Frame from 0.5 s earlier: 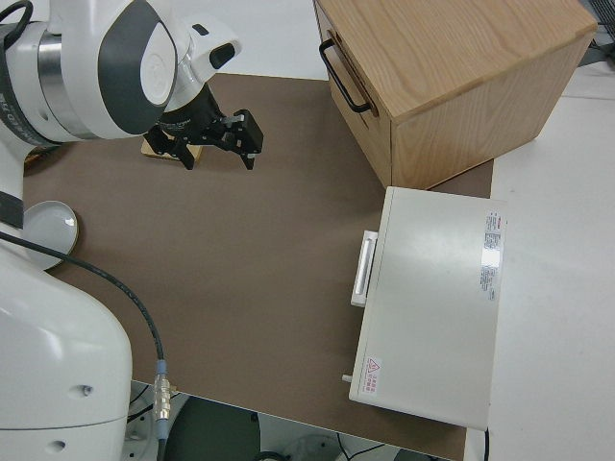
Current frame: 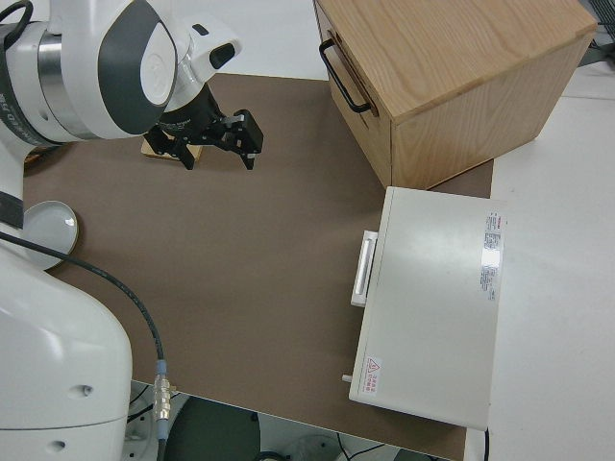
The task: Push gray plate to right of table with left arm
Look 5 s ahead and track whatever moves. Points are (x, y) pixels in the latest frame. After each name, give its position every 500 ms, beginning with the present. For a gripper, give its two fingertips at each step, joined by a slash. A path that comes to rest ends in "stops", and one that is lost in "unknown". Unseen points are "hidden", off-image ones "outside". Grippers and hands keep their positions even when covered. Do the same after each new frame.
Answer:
gray plate: (42, 236) (42, 236) (42, 236) (42, 236) (42, 236) (42, 236) (42, 236) (42, 236) (51, 238) (59, 240) (89, 243)
left gripper: outside outside outside outside outside (15, 233)/(6, 236) (20, 235)/(12, 238) (28, 239)/(22, 243) (33, 239)/(28, 242) (38, 239)/(32, 241) (64, 242)/(59, 243)

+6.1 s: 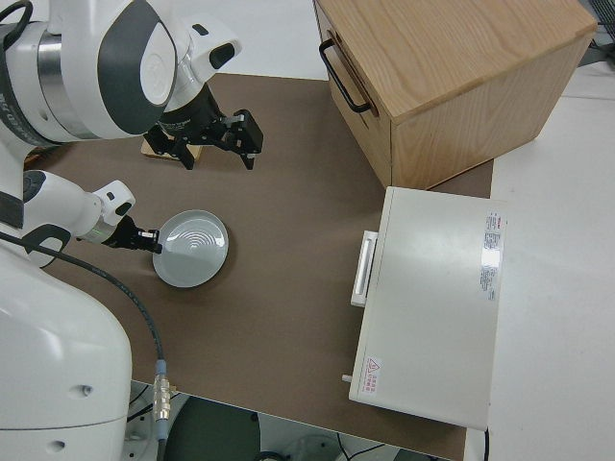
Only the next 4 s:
gray plate: (190, 249) (215, 255) (227, 258) (234, 260) stops
left gripper: (160, 253)/(157, 253) (184, 259)/(180, 259) (197, 263)/(193, 263) (201, 264)/(197, 264) (180, 252)/(165, 252) (158, 240)/(133, 240) (130, 225)/(96, 226) (63, 195)/(27, 196) outside

